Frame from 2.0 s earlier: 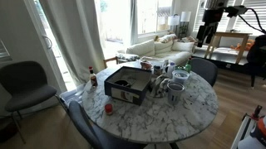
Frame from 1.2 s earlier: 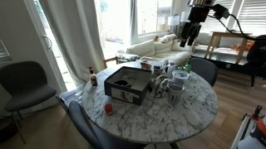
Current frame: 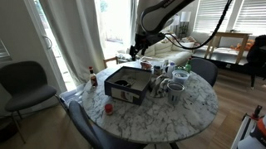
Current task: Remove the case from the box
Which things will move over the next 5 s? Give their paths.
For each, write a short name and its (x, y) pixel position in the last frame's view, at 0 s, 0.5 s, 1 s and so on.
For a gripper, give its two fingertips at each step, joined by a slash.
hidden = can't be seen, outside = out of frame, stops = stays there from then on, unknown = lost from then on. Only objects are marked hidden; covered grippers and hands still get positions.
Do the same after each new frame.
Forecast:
black oval case: (122, 84) (122, 84) (122, 84) (122, 84) (122, 84) (122, 84) (122, 84) (122, 63) (132, 51) (149, 45) (170, 41)
gripper: (142, 55)/(134, 60) (134, 61)/(128, 68) (125, 64)/(121, 73) (126, 69)/(125, 78) (125, 79)/(125, 87) (120, 79)/(119, 83) (123, 81)/(123, 81) (124, 59)/(124, 60) (142, 43)/(141, 44) (147, 42)/(147, 42) (178, 35)/(178, 36)

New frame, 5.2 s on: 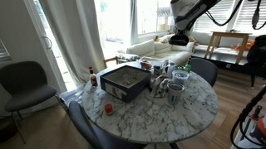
black oval case: (179, 40) (183, 40) (211, 45) (220, 49) (228, 53) (238, 62) (239, 74) (229, 78) (213, 77) (202, 78) (198, 79)
gripper: (184, 36)/(183, 36) (188, 35)/(188, 35) (214, 40)/(214, 41) (223, 46)/(223, 46) (224, 46)/(224, 47) (241, 56)/(241, 56) (240, 75)/(240, 75) (234, 76)/(234, 76) (214, 76)/(213, 76) (206, 75)/(206, 75) (201, 77)/(201, 78)

